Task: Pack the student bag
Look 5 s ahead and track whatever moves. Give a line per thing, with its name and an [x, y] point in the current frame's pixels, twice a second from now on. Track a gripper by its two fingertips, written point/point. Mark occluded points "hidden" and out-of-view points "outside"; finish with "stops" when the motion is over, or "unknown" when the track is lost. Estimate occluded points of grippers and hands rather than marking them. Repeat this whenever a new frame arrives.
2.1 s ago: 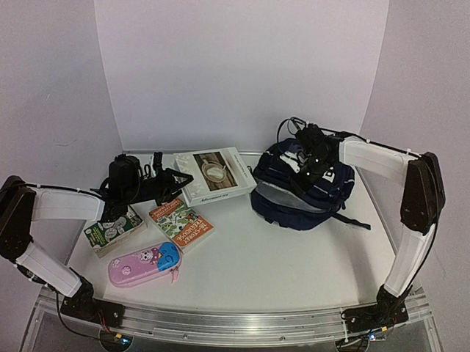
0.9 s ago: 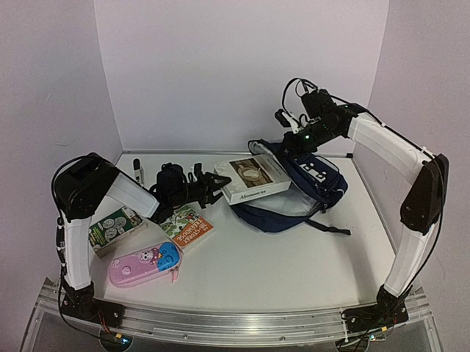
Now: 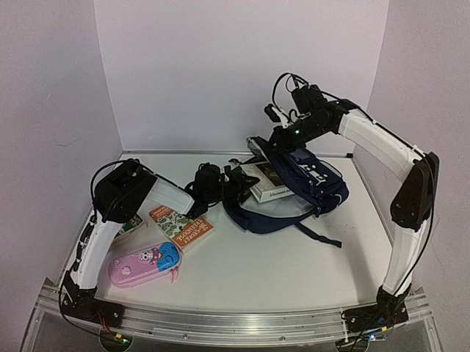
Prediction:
white Afternoon tea book: [275, 181] [288, 179] [293, 181] [292, 187] [301, 183] hidden hidden hidden hidden hidden hidden
orange Treehouse book: [181, 224] [181, 224] [181, 224] [181, 224] [181, 224] [181, 224] [181, 224] [181, 224] [201, 216] [204, 215] [210, 214]
navy backpack: [289, 187] [289, 187] [290, 188] [289, 189] [297, 186] [303, 188] stops
left gripper: [260, 180]/[255, 191] [273, 177]/[268, 189] [277, 178]/[272, 190] [271, 175]/[262, 193] [261, 169]/[243, 186] [216, 186]/[197, 201] [183, 207]/[161, 226] [181, 211]/[159, 231] [201, 201]/[180, 214] [196, 212]/[180, 222] [201, 212]/[190, 220]
right gripper: [269, 150]/[273, 152] [268, 150]/[271, 152] [266, 150]/[270, 152] [269, 148]/[276, 152] [283, 148]/[291, 155] [274, 164]/[284, 172] [240, 193]/[249, 196] [235, 206]/[239, 208] [234, 214]/[237, 216] [224, 221]/[227, 223] [219, 226]/[224, 228]

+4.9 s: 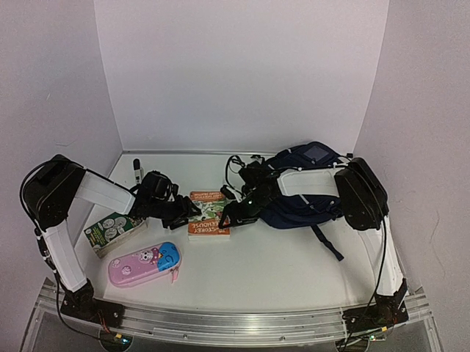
orange Treehouse book: [209, 215] [213, 210] [214, 210] [217, 195] [220, 186] [222, 185] [231, 182] [236, 183] [242, 139] [240, 138] [239, 136]
left gripper: [201, 213]/[188, 222] [203, 206]/[196, 212] [205, 207]/[200, 212] [206, 193]/[201, 201] [209, 184]/[203, 193] [211, 183]/[205, 192] [217, 181]/[211, 191] [213, 166]/[203, 178] [206, 175]/[196, 191] [220, 170]/[216, 187] [223, 170]/[221, 185]
right gripper: [219, 227]/[223, 228] [221, 224]/[226, 227] [219, 226]/[224, 228] [227, 195]/[234, 202] [233, 179]/[240, 190] [235, 179]/[242, 191] [241, 175]/[249, 187] [245, 174]/[253, 185] [254, 131]/[261, 144] stops

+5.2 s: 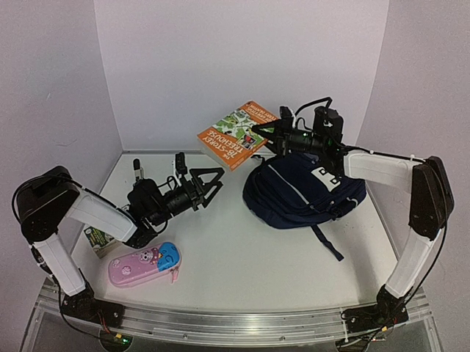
orange Treehouse book: [238, 136] [238, 138] [233, 147] [232, 151] [228, 155] [221, 157] [214, 160] [202, 165] [192, 168] [189, 176] [186, 184]
left gripper: [224, 170]/[222, 184] [224, 165]/[223, 179] [225, 161]/[219, 179] [224, 165]/[217, 183] [221, 171]/[214, 188] [216, 171]/[209, 188] [210, 173]/[202, 189] [198, 176]/[191, 190] [190, 177]/[183, 190] [187, 183]/[180, 194] [183, 188]/[176, 198]
right gripper: [251, 128]/[258, 142] [252, 131]/[259, 145] [247, 139]/[255, 153] [246, 142]/[254, 157] [246, 144]/[255, 162] [255, 142]/[259, 162] [263, 143]/[268, 162] [265, 147]/[274, 161] [268, 156]/[278, 167] [272, 171]/[280, 181] [275, 186]/[282, 194]

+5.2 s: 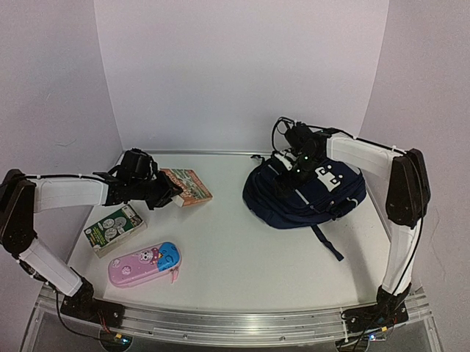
orange Treehouse book: [185, 186] [190, 186] [190, 186] [192, 184] [194, 182] [192, 180] [191, 178] [190, 178] [190, 179] [189, 178] [210, 169]
left gripper: [182, 190]/[175, 199] [186, 189]/[179, 199] [186, 190]/[179, 200] [187, 188]/[180, 198] [189, 186]/[181, 196] [188, 183]/[181, 194] [187, 182]/[179, 192] [186, 182]/[178, 192] [186, 183]/[178, 193] [185, 182]/[178, 192] [199, 176]/[192, 187]
right gripper: [276, 191]/[283, 199] [276, 189]/[285, 197] [263, 190]/[273, 198] [260, 185]/[271, 193] [261, 178]/[272, 185] [258, 189]/[266, 195] [251, 198]/[259, 204] [252, 201]/[258, 206] [257, 197]/[262, 201] [264, 188]/[268, 191] [275, 158]/[278, 161]

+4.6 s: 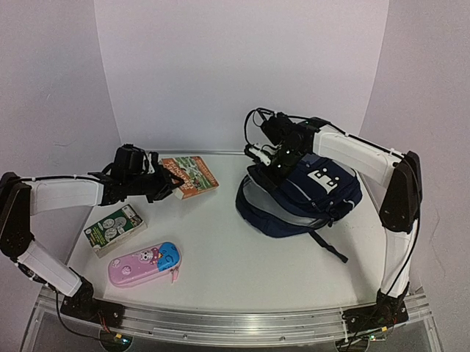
white Afternoon tea book: hidden [301, 183] [298, 184] [302, 182] [299, 186] [296, 189] [295, 190] [289, 194] stops
orange Treehouse book: [189, 177] [217, 166] [248, 191] [262, 181] [261, 182] [271, 179] [286, 180] [283, 187] [282, 188] [284, 188] [288, 186]
navy backpack: [299, 194] [296, 186] [294, 187] [295, 188] [292, 192] [288, 195] [287, 196] [281, 199] stops
left gripper: [184, 181]/[178, 191] [204, 174]/[198, 186] [234, 197]/[228, 208] [250, 185]/[243, 196] [249, 186]/[242, 197] [259, 180]/[253, 192] [275, 180]/[268, 192] [272, 189]/[262, 202] [268, 192]/[260, 203] [272, 192]/[265, 200] [273, 189]/[262, 201]
right gripper: [267, 185]/[270, 188] [278, 149]/[281, 151] [274, 145]/[278, 147] [275, 148]/[279, 151] [271, 150]/[275, 153] [266, 150]/[271, 153] [265, 150]/[270, 153] [259, 152]/[264, 155] [259, 152]/[264, 155] [260, 154]/[264, 156] [261, 157]/[265, 160]

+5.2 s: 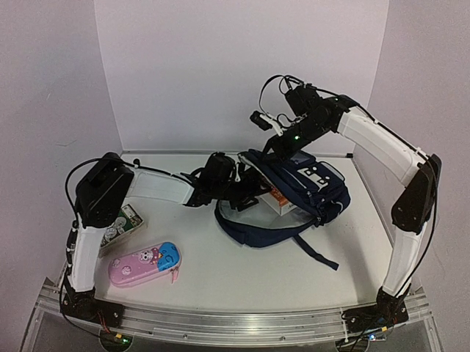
green paperback book: [115, 230] [115, 230] [115, 230] [115, 230] [115, 230] [134, 216] [146, 206] [149, 204] [159, 205] [169, 207] [175, 208]
left gripper: [272, 189]/[258, 202] [214, 191]/[191, 208] [147, 204]/[118, 231] [119, 222]/[93, 255] [112, 230]/[90, 265] [136, 217]/[113, 244] [152, 210]/[125, 224] [160, 210]/[128, 211] [163, 202]/[137, 202] [166, 193]/[147, 194] [167, 188]/[153, 189]
right gripper: [261, 158]/[266, 161] [263, 175]/[269, 179] [261, 185]/[272, 189] [259, 186]/[271, 190] [259, 187]/[271, 191] [259, 187]/[271, 191] [259, 185]/[270, 189] [258, 183]/[270, 187] [257, 179]/[269, 183] [257, 176]/[269, 180] [257, 174]/[269, 178]

